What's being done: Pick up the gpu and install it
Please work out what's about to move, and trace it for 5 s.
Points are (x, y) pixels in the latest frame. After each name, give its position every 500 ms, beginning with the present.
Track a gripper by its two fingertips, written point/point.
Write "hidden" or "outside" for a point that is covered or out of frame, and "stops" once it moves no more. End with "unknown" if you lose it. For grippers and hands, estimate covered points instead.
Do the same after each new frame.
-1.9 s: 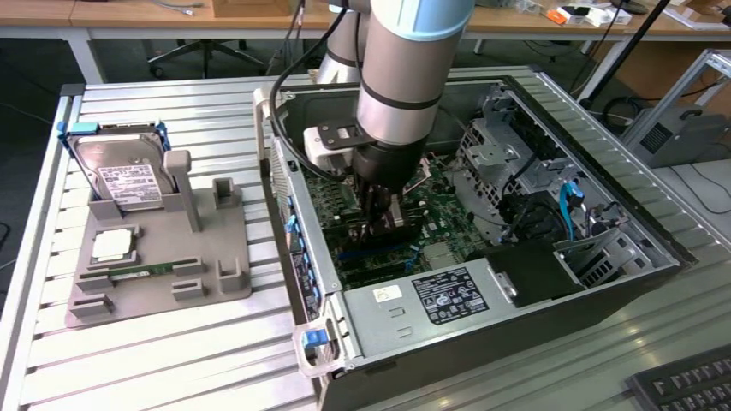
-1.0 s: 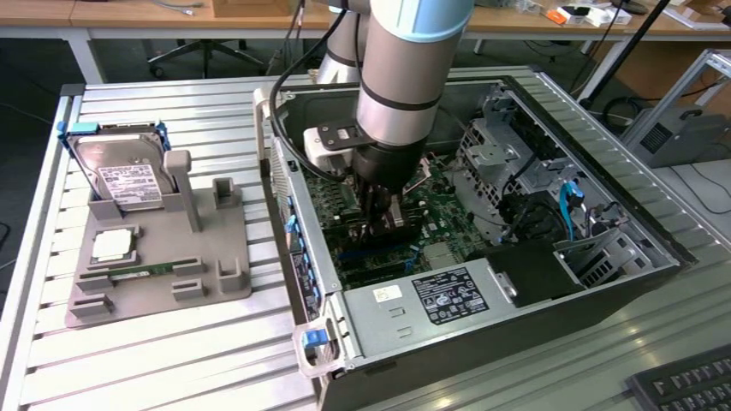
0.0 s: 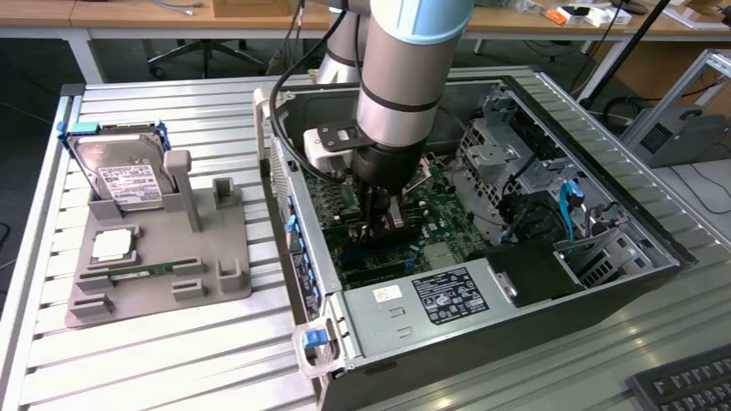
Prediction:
gripper: (365, 226)/(370, 238) (364, 222)/(370, 236) (366, 208)/(372, 222) (368, 208)/(370, 212) (370, 210)/(370, 210) (382, 210)/(382, 210) (395, 209)/(395, 209) (399, 208)/(399, 209) (396, 209)/(396, 209) (383, 213)/(383, 213) (366, 218)/(366, 218)

